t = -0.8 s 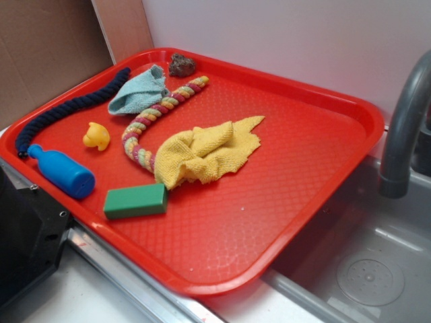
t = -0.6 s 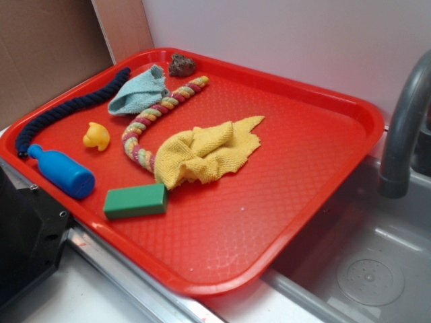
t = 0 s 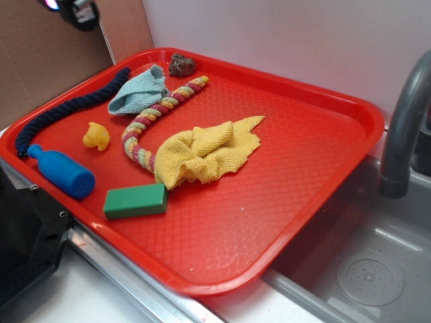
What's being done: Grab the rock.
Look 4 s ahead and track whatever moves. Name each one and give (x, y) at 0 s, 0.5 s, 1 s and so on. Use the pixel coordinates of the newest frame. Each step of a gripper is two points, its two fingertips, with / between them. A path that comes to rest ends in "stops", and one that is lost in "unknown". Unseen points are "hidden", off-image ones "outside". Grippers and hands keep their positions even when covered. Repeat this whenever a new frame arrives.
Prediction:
robot's right gripper: (65, 17)/(91, 31) (124, 50)/(149, 63) (126, 60)/(152, 71) (125, 61)/(153, 71) (141, 70)/(168, 80) (160, 71)/(185, 82) (167, 72)/(191, 84) (168, 72)/(187, 82) (138, 40)/(159, 49)

